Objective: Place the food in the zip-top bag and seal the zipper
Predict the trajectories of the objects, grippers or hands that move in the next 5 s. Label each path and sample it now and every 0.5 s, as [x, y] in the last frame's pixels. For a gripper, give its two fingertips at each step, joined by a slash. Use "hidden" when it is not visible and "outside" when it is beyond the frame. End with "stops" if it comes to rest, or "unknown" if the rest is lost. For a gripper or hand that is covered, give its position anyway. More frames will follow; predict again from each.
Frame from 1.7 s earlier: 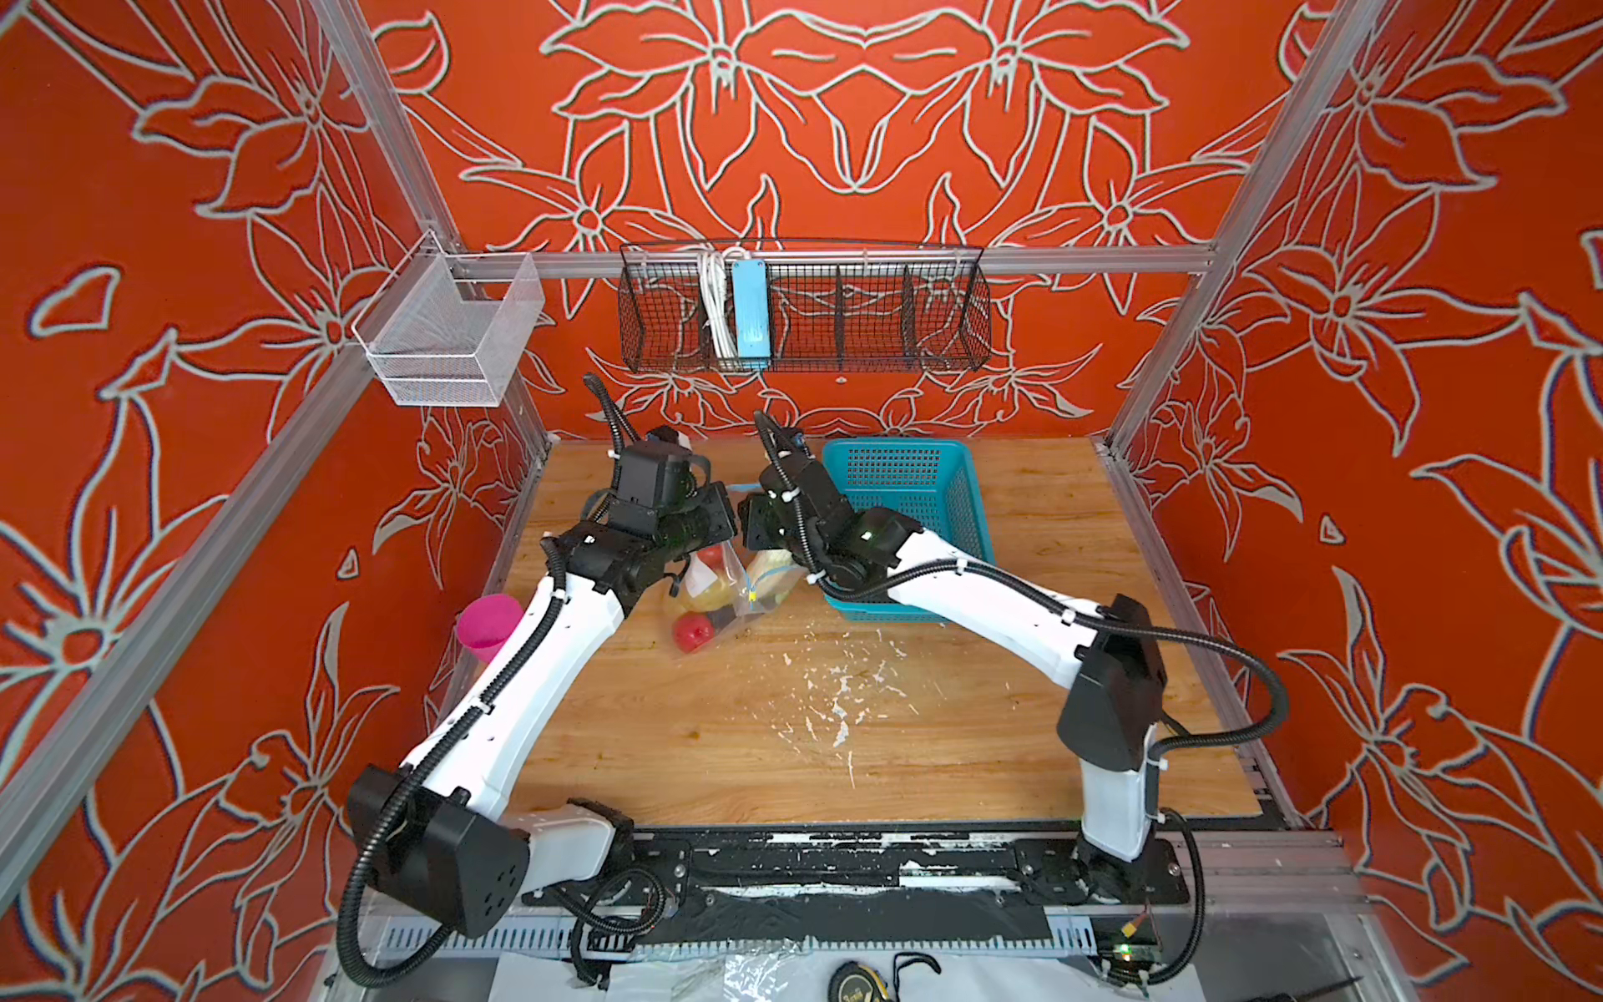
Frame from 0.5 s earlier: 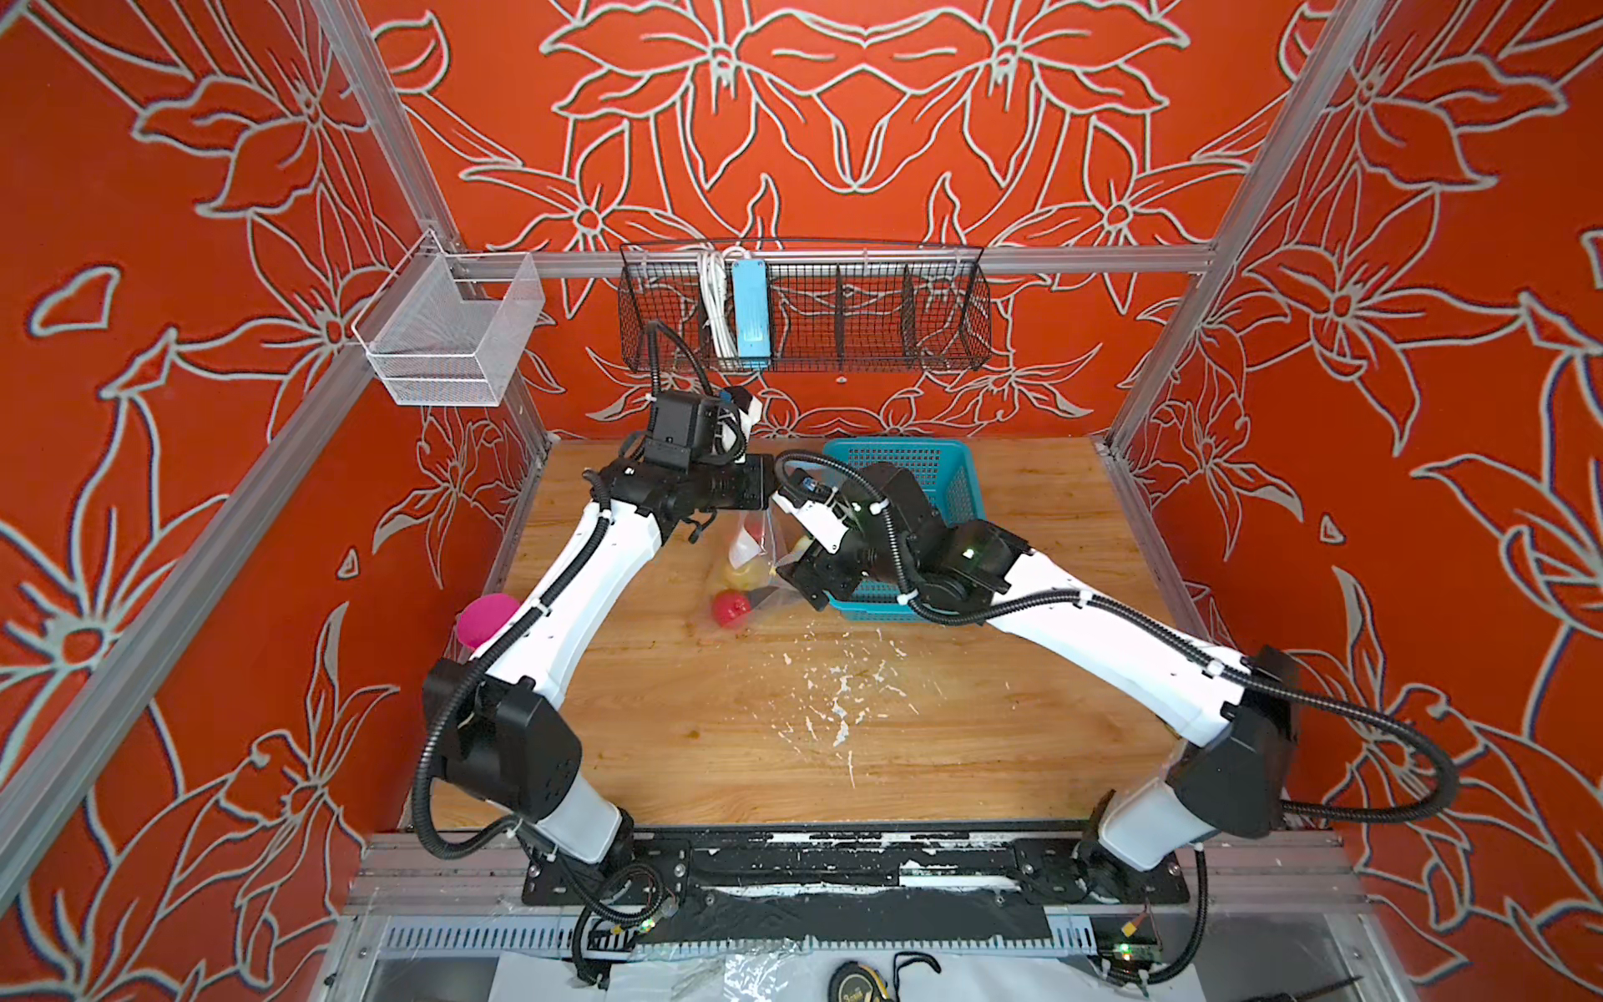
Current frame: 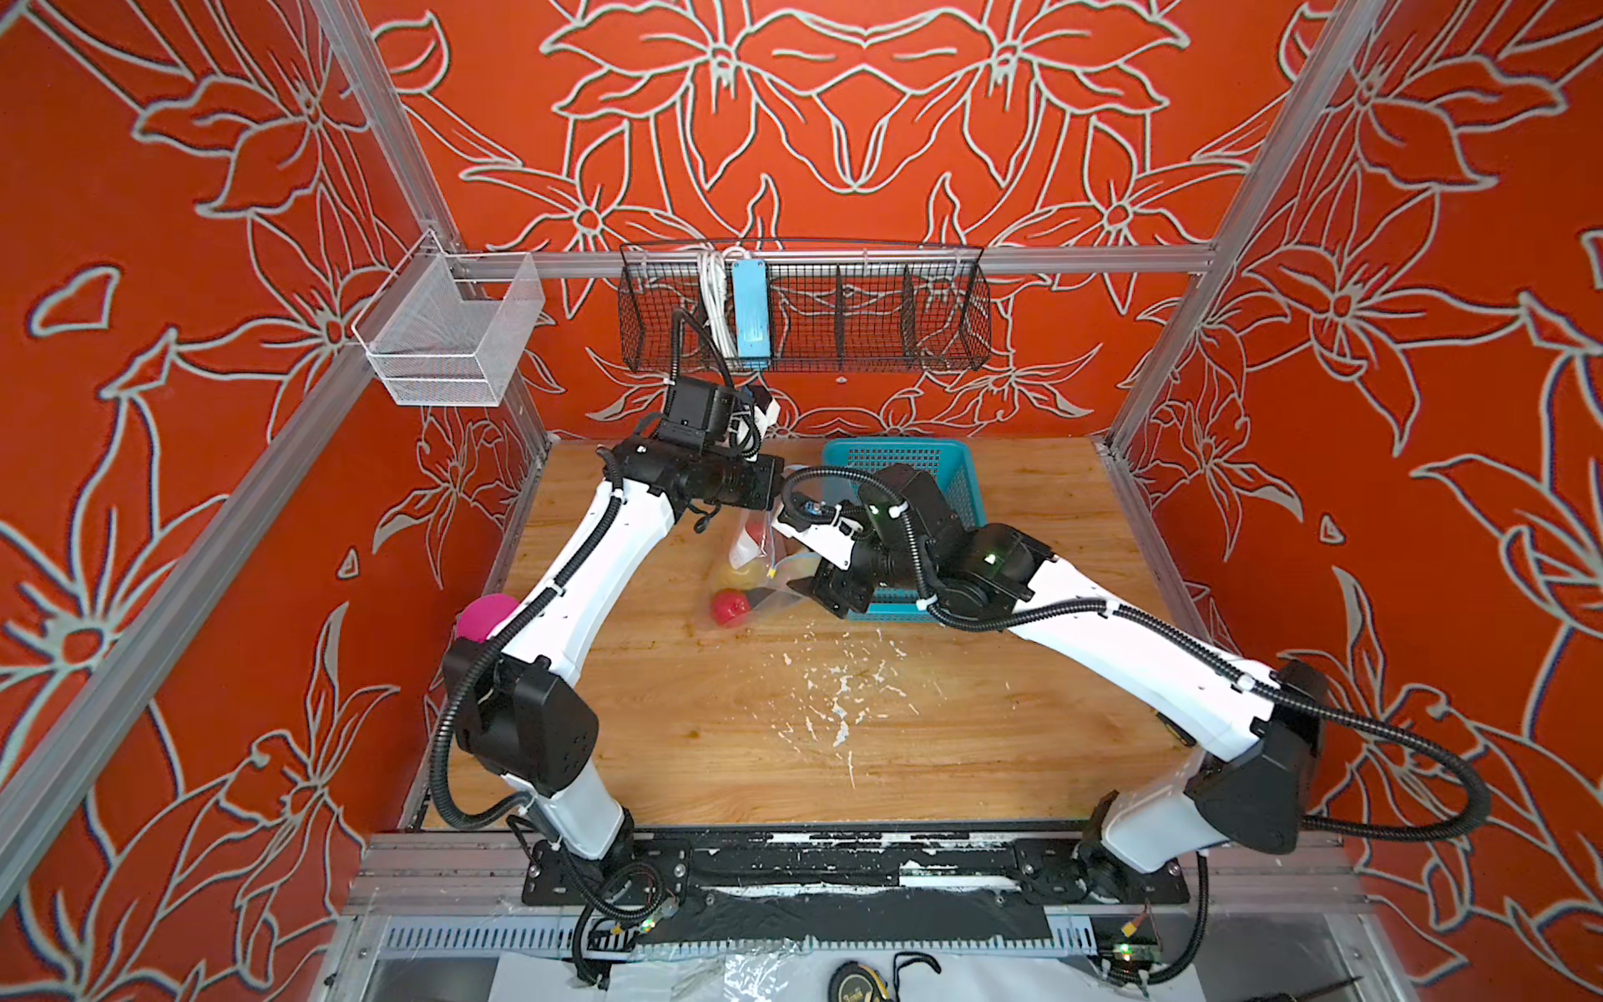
left gripper: [784, 483]/[781, 493] [789, 482]/[787, 492] [792, 481]/[789, 491] [792, 481]/[789, 491] [792, 480]/[789, 491] [792, 480]/[789, 491] [792, 479]/[789, 491] [790, 478]/[785, 495] [787, 478]/[780, 500] [758, 512]/[754, 537] [725, 556]/[724, 584]

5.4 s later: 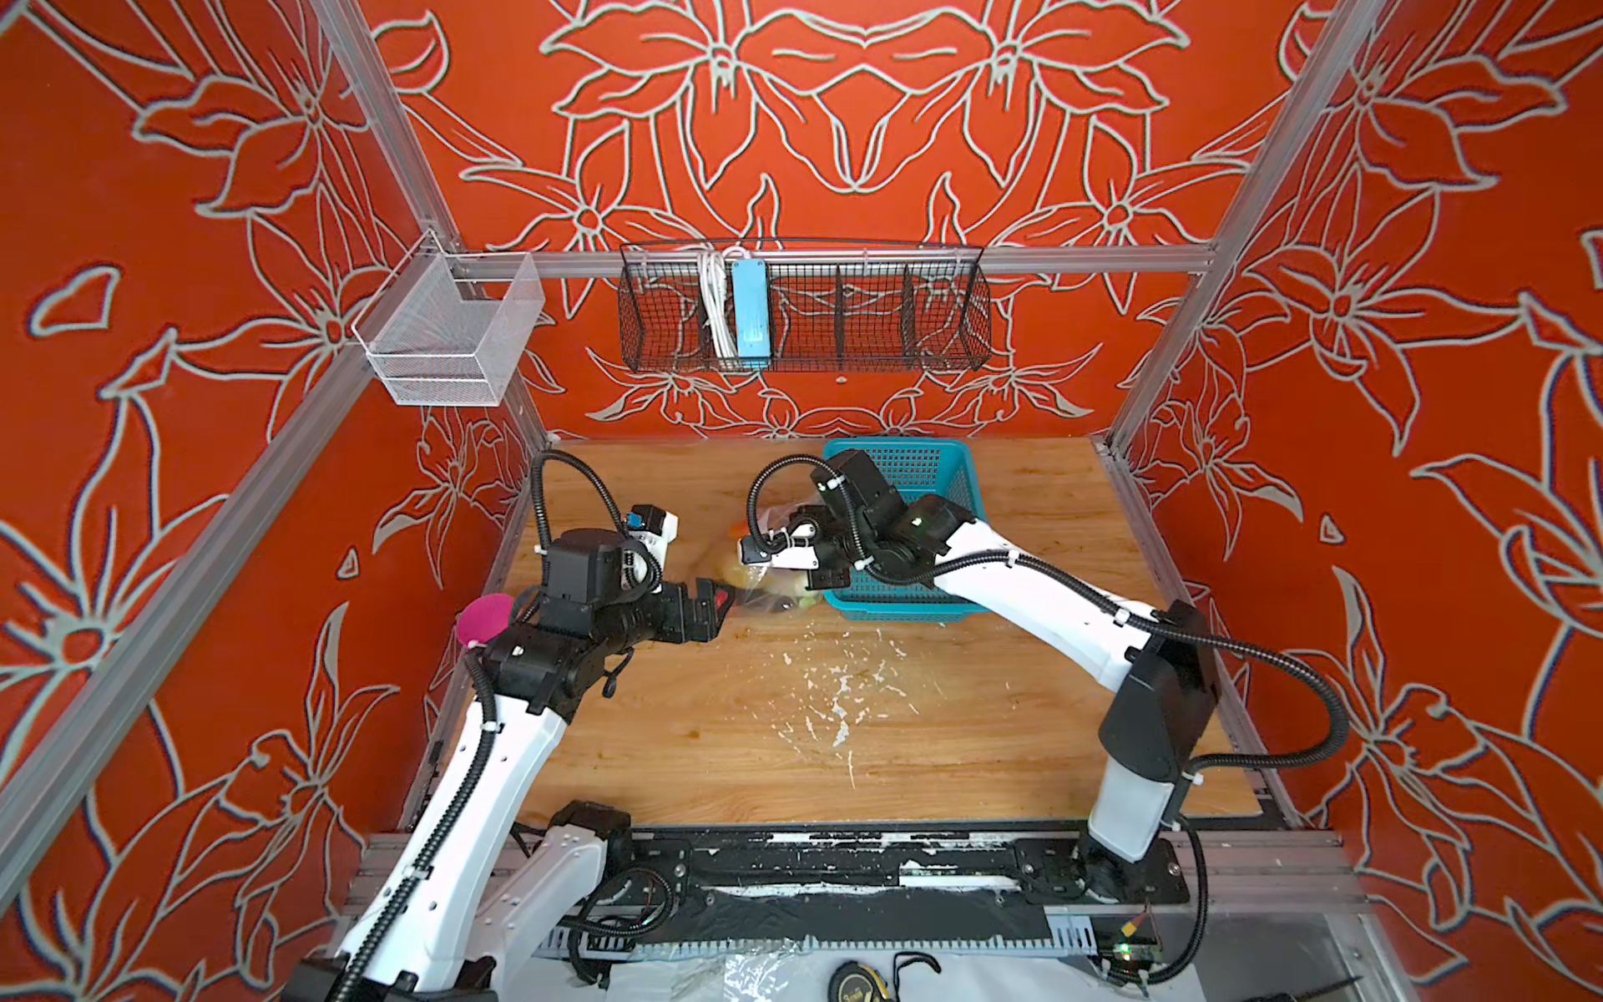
left gripper: [734, 591]/[724, 619] [754, 591]/[741, 611] [768, 579]/[754, 600] [780, 568]/[763, 590] [785, 566]/[768, 586] [786, 567]/[772, 587] [785, 555]/[772, 574] [783, 541]/[772, 556] [780, 535]/[770, 547] stops
right gripper: [794, 569]/[811, 586] [799, 566]/[814, 581] [801, 563]/[814, 578] [803, 561]/[815, 576] [800, 554]/[812, 567] [790, 541]/[799, 550] [784, 535]/[792, 542] [784, 534]/[792, 541] [785, 531]/[792, 538] [787, 524]/[793, 532] [789, 517]/[794, 525]

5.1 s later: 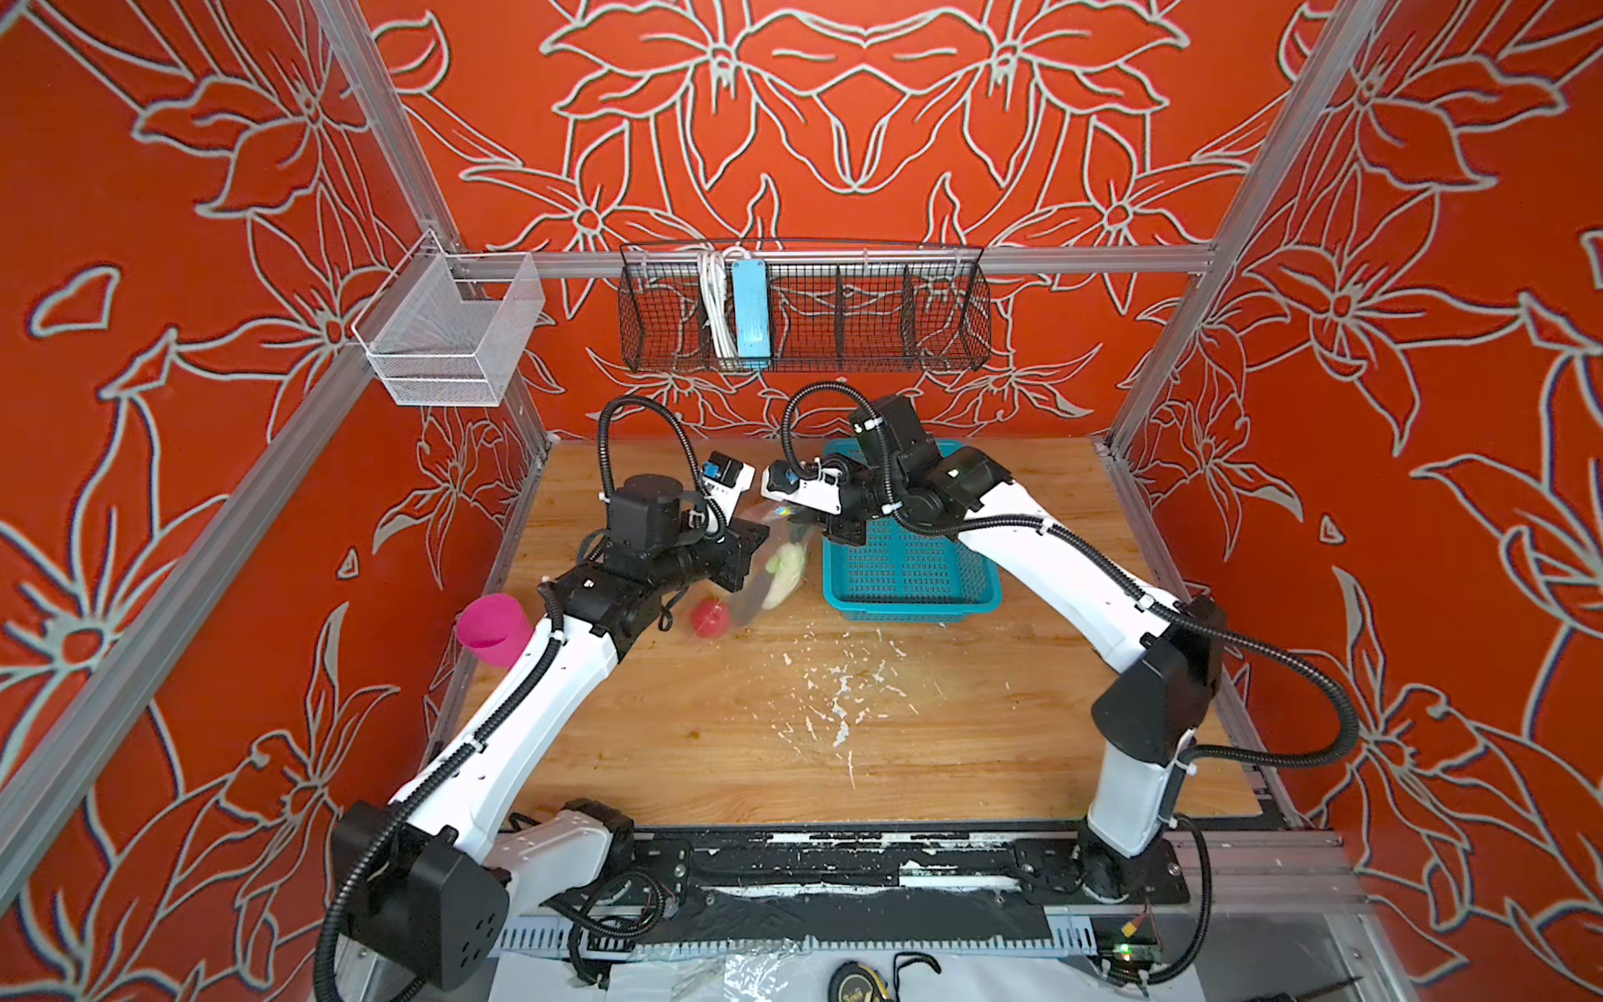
left gripper: [769, 529]/[764, 539] [769, 529]/[764, 539] [769, 531]/[764, 541] [769, 531]/[764, 541] [769, 531]/[764, 541] [779, 531]/[774, 539] [776, 521]/[774, 529] [774, 519]/[772, 526] [755, 517]/[753, 524] [735, 516]/[733, 524] [720, 516]/[717, 524]

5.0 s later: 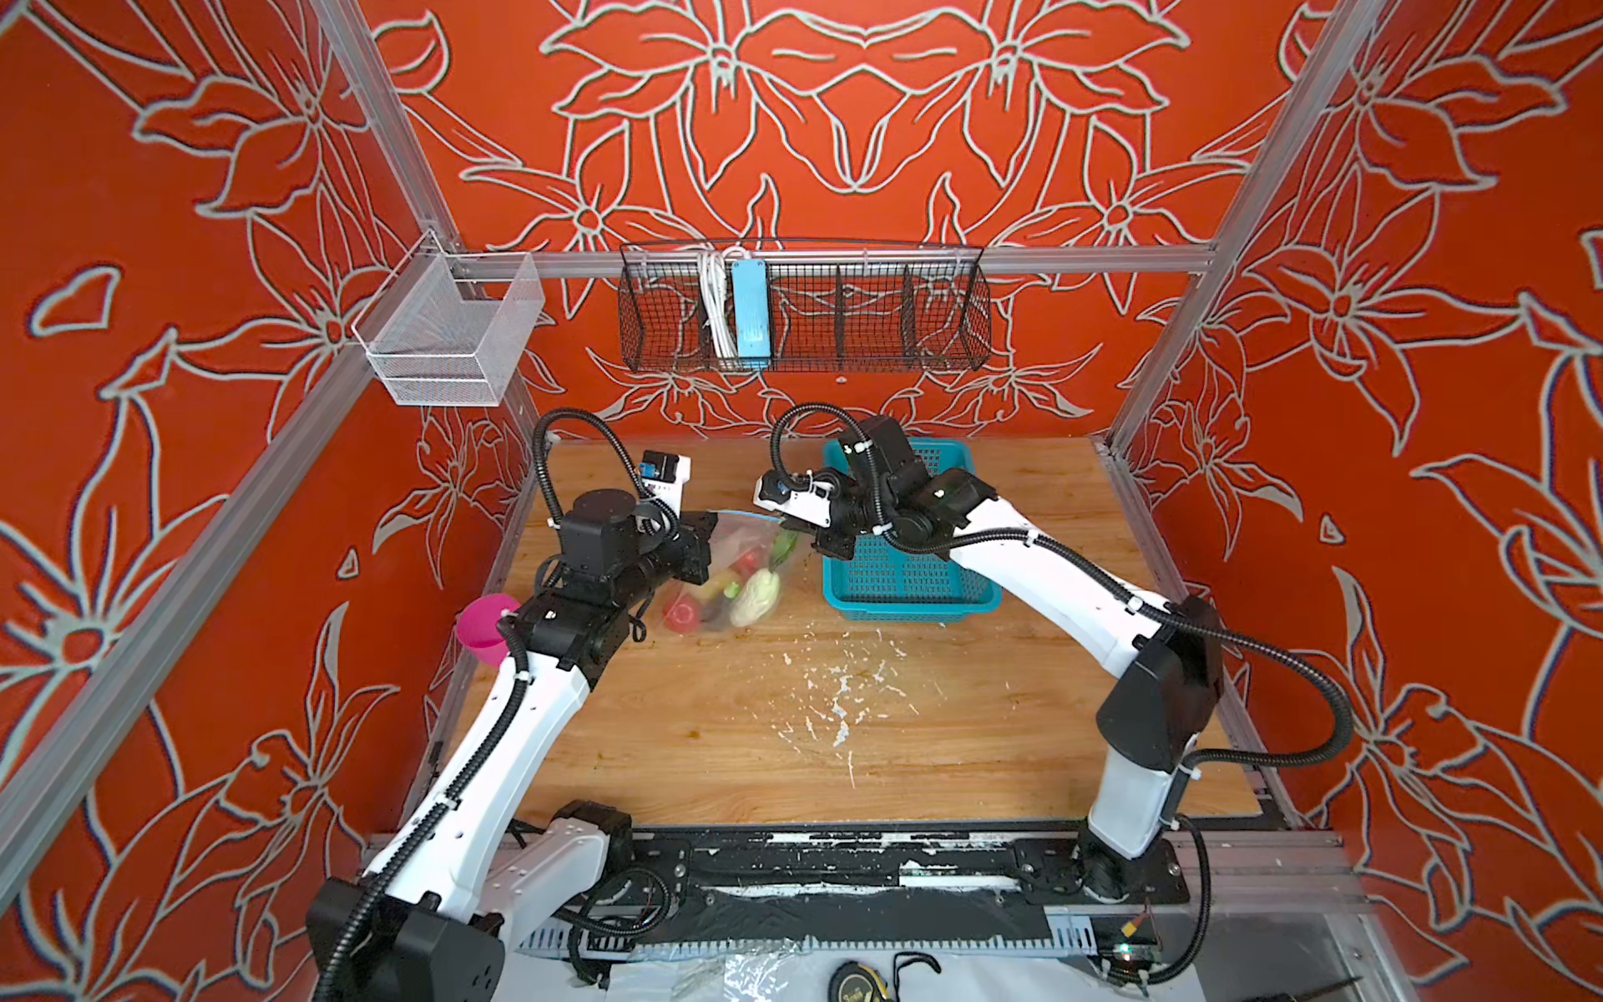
left gripper: [719, 516]/[716, 524] [699, 511]/[696, 519] [686, 508]/[685, 515] [675, 506]/[675, 514] [673, 506]/[673, 514] [670, 498]/[670, 505] [658, 505]/[658, 512] [644, 522]/[644, 529] [642, 529]/[642, 537] [646, 520]/[646, 528] [662, 491]/[662, 499]
right gripper: [784, 521]/[789, 526] [799, 524]/[801, 529] [810, 530]/[812, 535] [826, 540]/[829, 545] [837, 544]/[840, 549] [844, 532]/[847, 539] [848, 526]/[850, 534] [848, 527]/[851, 534] [836, 534]/[838, 542] [812, 521]/[814, 529] [795, 487]/[797, 494]

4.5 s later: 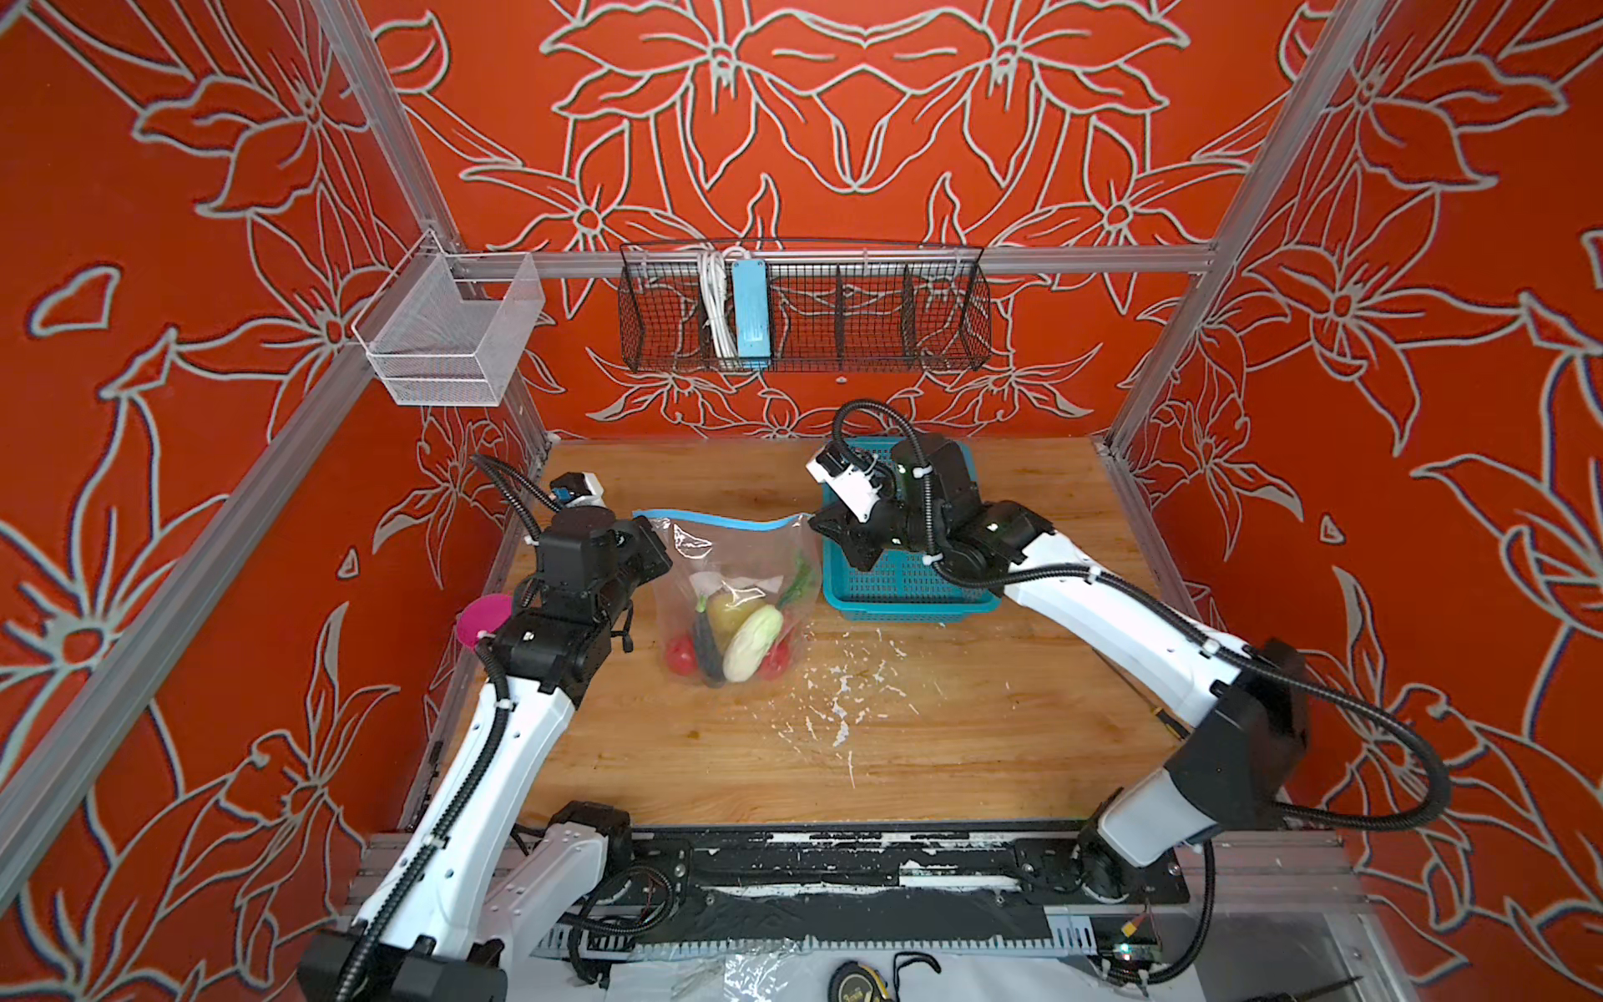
clear zip-top bag with toy food: [731, 594] [730, 571] [726, 549] stops
left gripper: [646, 519]/[646, 526] [663, 489]/[663, 497] [682, 463]/[682, 470] [693, 454]/[689, 468] [697, 454]/[688, 476] [706, 459]/[709, 481] [700, 481]/[711, 506] [686, 529]/[699, 559] [674, 566]/[685, 598] [668, 592]/[678, 625] [674, 596]/[681, 629]
right gripper: [809, 519]/[811, 526] [794, 484]/[796, 492] [790, 462]/[793, 469] [782, 461]/[795, 477] [772, 471]/[794, 495] [797, 475]/[820, 506] [847, 502]/[866, 540] [899, 529]/[911, 571] [947, 548]/[954, 589] [991, 567]/[992, 606] [1025, 584]/[1021, 619]

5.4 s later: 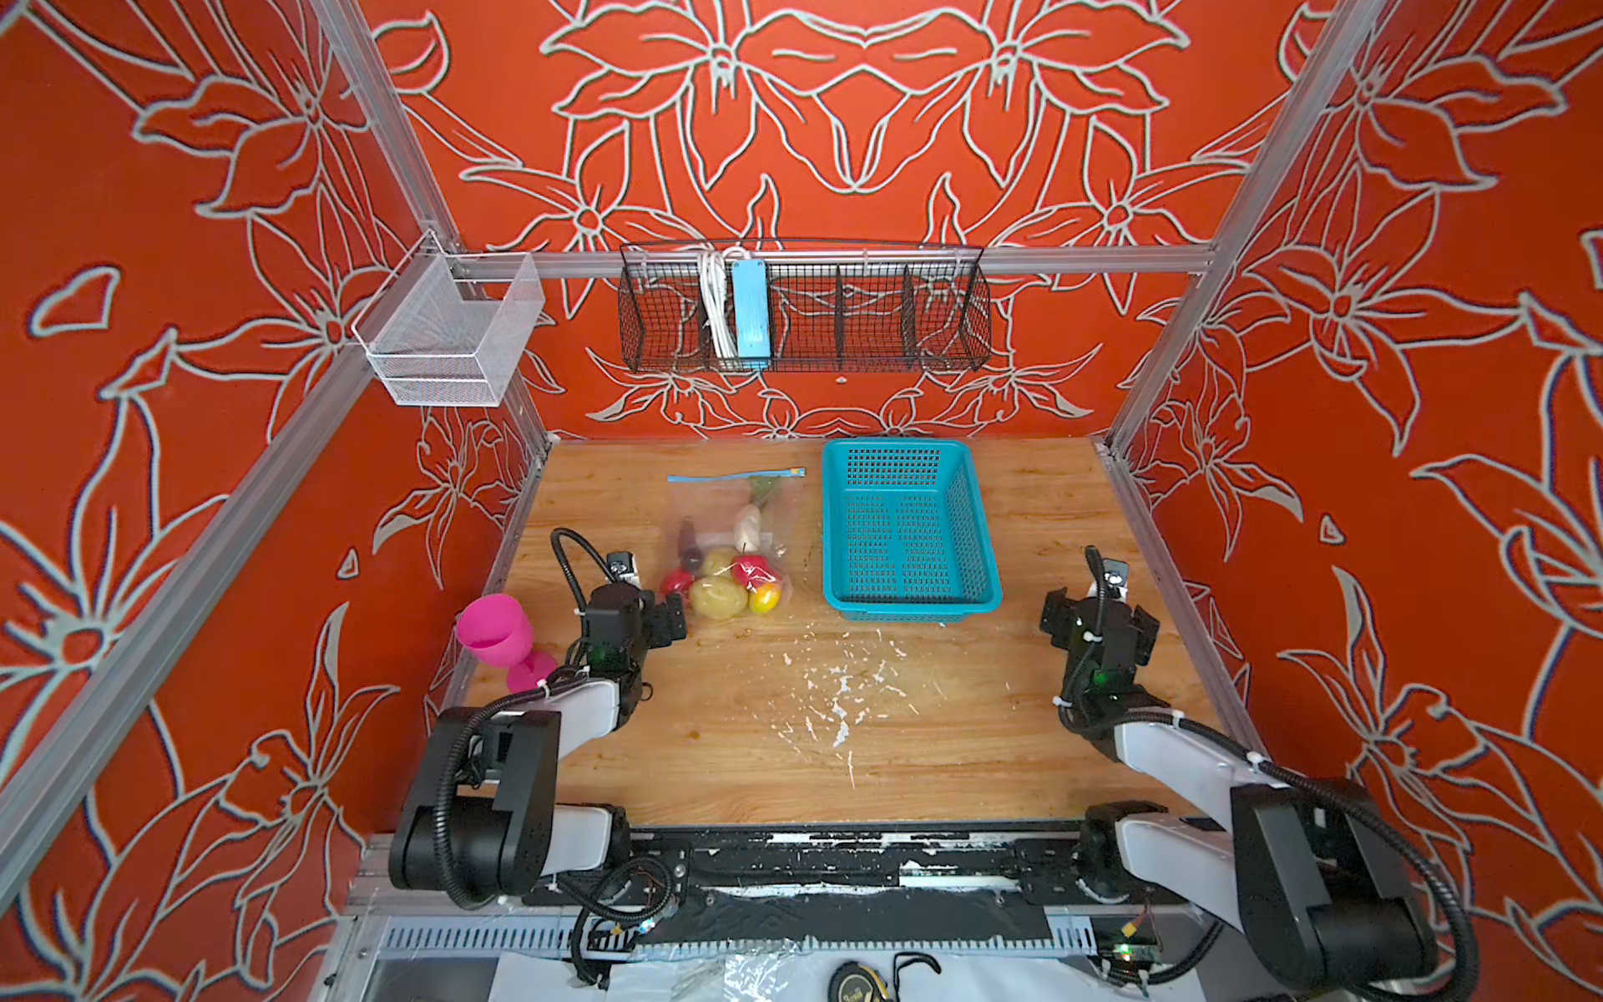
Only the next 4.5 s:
right gripper: [1049, 596]/[1042, 629] [1025, 595]/[1021, 629] [1010, 590]/[1007, 625] stops

